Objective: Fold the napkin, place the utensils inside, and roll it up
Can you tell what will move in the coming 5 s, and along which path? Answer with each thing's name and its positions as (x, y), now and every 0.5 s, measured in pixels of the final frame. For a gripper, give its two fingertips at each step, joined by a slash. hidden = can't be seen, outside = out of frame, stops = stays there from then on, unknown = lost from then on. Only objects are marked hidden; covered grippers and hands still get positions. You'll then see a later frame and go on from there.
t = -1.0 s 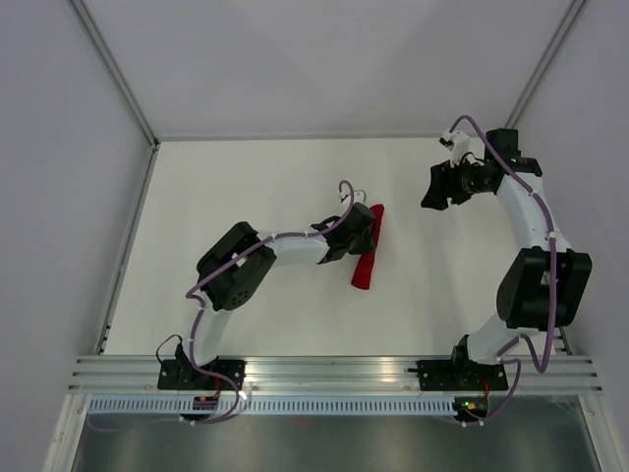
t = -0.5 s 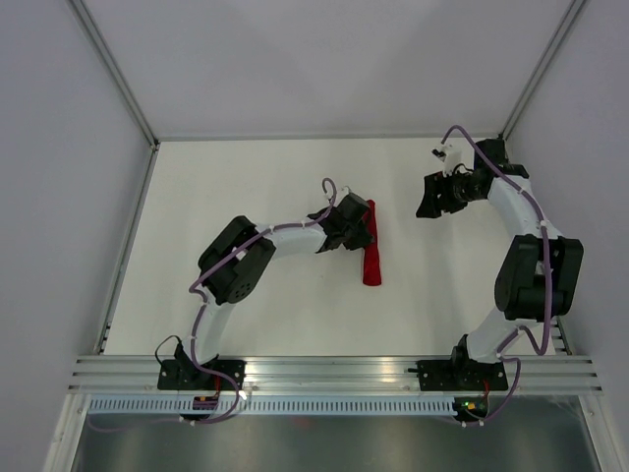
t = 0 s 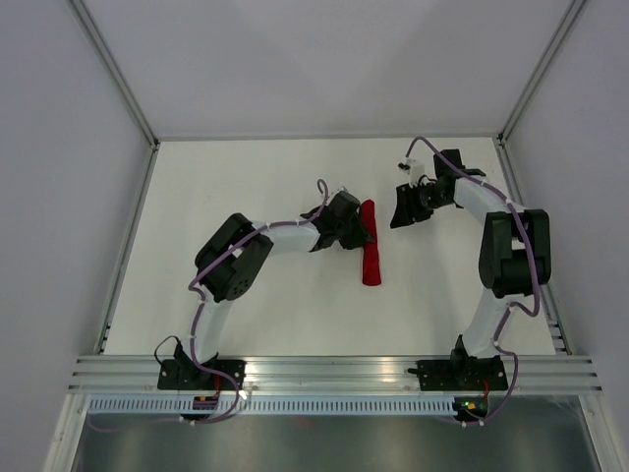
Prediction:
robot's left gripper: (370, 244)/(371, 243) (371, 245)/(373, 244) (374, 245)/(375, 245) (368, 249)/(376, 245) (364, 250)/(373, 246) (364, 250)/(373, 246) (364, 250)/(375, 245) (364, 250)/(377, 245) (362, 249)/(380, 243) (361, 249)/(378, 244) (354, 247)/(376, 243)
robot's right gripper: (391, 225)/(399, 223) (374, 225)/(377, 226) (366, 225)/(367, 226) (366, 227)/(367, 227) (364, 226)/(365, 226) (366, 195)/(368, 195) (381, 204)/(385, 203) (388, 227)/(392, 226) (389, 237)/(392, 236) (379, 234)/(382, 233) (380, 233)/(382, 232)

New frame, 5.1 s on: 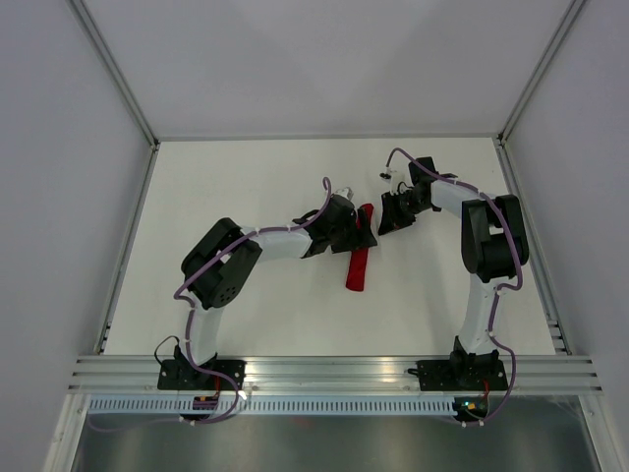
robot's left gripper: (354, 247)/(375, 243) (354, 247)/(370, 244) (353, 247)/(363, 245) (353, 247)/(362, 245) (353, 247)/(359, 246) (356, 248)/(361, 247) (356, 248)/(363, 247) (352, 247)/(366, 245) (346, 248)/(360, 245) (345, 248)/(359, 245) (335, 236)/(352, 233)
robot's right gripper: (380, 233)/(383, 232) (380, 233)/(382, 232) (380, 233)/(382, 232) (380, 233)/(382, 233) (366, 229)/(376, 228) (357, 230)/(367, 230) (361, 230)/(364, 229) (363, 226)/(365, 226) (365, 224)/(368, 223) (359, 222)/(372, 218) (370, 201)/(389, 197)

